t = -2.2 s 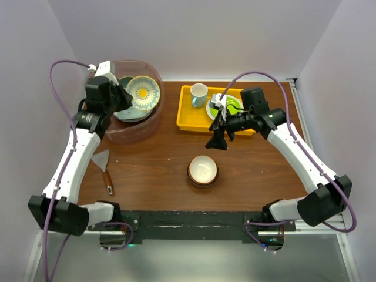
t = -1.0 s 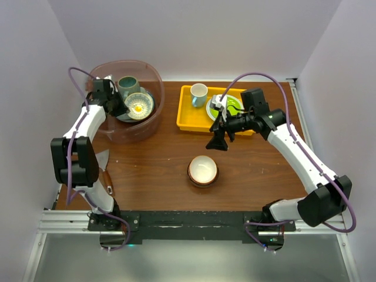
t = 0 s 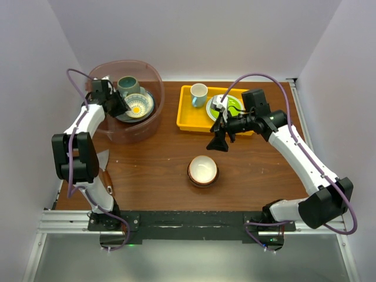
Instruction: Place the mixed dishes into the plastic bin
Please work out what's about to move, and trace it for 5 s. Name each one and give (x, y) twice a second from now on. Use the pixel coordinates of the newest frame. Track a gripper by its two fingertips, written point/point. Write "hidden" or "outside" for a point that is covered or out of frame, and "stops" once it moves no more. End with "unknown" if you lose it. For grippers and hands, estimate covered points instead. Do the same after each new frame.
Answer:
robot's left gripper: (123, 112)/(129, 109) (111, 104)/(126, 97) (105, 99)/(121, 91) (99, 97)/(118, 91) (99, 99)/(119, 94) (109, 106)/(126, 101) (113, 107)/(131, 103) (115, 109)/(132, 106) stops
robot's right gripper: (207, 147)/(210, 131) (207, 148)/(210, 131) (210, 151)/(212, 134) (212, 155)/(213, 137) (213, 159)/(211, 140) (212, 166)/(208, 146) (213, 170)/(208, 150) (214, 172)/(209, 152) stops

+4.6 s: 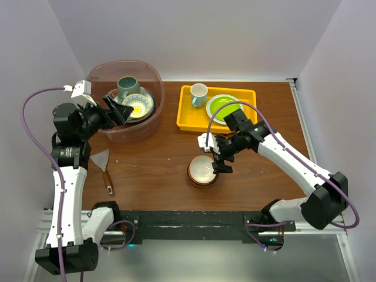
robot's right gripper: (213, 173)/(209, 153) (213, 173)/(208, 154) (213, 173)/(208, 154) (212, 174)/(208, 155) (212, 174)/(207, 155) (212, 174)/(208, 155) (212, 174)/(208, 154) (212, 174)/(207, 154) (210, 173)/(207, 154) (208, 169)/(207, 154) (203, 157)/(203, 154)

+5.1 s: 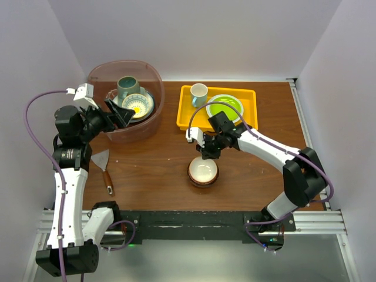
white bowl with orange rim: (203, 169) (204, 165) (204, 163) stops
robot's left gripper: (117, 114)/(133, 111) (118, 116)/(135, 113) (134, 122)/(148, 121) (160, 133)/(176, 134) (169, 141)/(186, 142) (173, 144)/(190, 144) (176, 145)/(193, 146) (178, 147)/(195, 148) (179, 149)/(197, 150) stops
robot's right gripper: (203, 157)/(203, 157) (205, 152)/(205, 152) stops

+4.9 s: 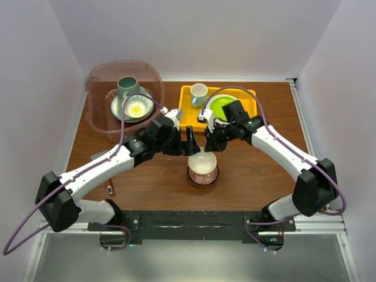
white bowl with orange rim: (202, 161) (202, 161) (201, 159) (198, 156) (189, 148) (175, 134) (163, 121) (145, 107) (132, 98) (134, 101) (135, 101)
robot's left gripper: (181, 149)/(199, 150) (185, 150)/(203, 151) (189, 157)/(191, 157) (187, 155)/(187, 155) (176, 145)/(177, 146) (163, 132)/(164, 132) (153, 119)/(154, 119) (134, 108)/(135, 108) (121, 102)/(122, 101) (124, 106)/(125, 105) (123, 105)/(124, 105)
robot's right gripper: (205, 150)/(205, 149) (205, 149)/(205, 149) (204, 148)/(204, 148) (201, 148)/(202, 145) (199, 154)/(201, 138) (205, 157)/(206, 141) stops

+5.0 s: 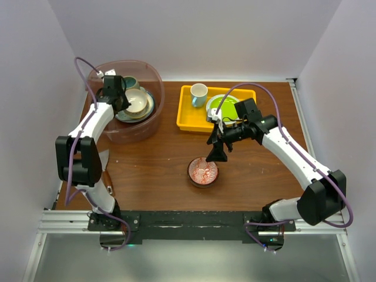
robot's left gripper: (123, 105)/(124, 105) (120, 105)/(126, 103) (110, 99)/(124, 94) (102, 98)/(121, 91) (107, 103)/(127, 98) (115, 112)/(133, 109) (120, 116)/(137, 114) (121, 117)/(138, 115) stops
robot's right gripper: (206, 160)/(207, 144) (206, 160)/(207, 143) (207, 161)/(207, 144) (211, 163)/(210, 145) (214, 167)/(210, 147) (212, 172)/(206, 151) (211, 181)/(202, 160) (211, 185)/(202, 164) (210, 184)/(201, 163) (210, 184)/(201, 163) (205, 177)/(201, 157)

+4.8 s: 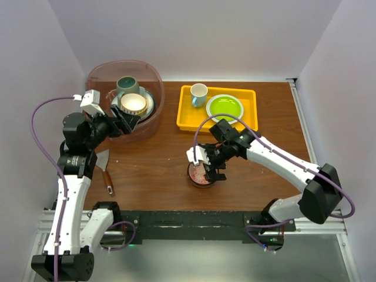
red patterned bowl: (203, 171) (204, 170) (204, 170) (205, 168) (205, 165) (202, 163) (202, 162) (202, 158) (202, 153) (203, 150) (203, 149)
robot's left gripper: (122, 118)/(139, 116) (122, 120)/(139, 118) (122, 121)/(139, 119) (123, 122)/(140, 119) (124, 122)/(140, 120) (130, 123)/(145, 123) (142, 127)/(155, 128) (159, 135)/(173, 138) (171, 140)/(185, 143) (178, 143)/(192, 147) (181, 146)/(196, 150)
robot's right gripper: (208, 181)/(201, 161) (202, 166)/(203, 149) (205, 163)/(206, 152) (206, 155)/(207, 149) (207, 151)/(207, 150) (202, 150)/(202, 149) (203, 149)/(203, 149) (204, 147)/(205, 147) (205, 144)/(205, 143) (207, 142)/(207, 142) (208, 141)/(208, 141)

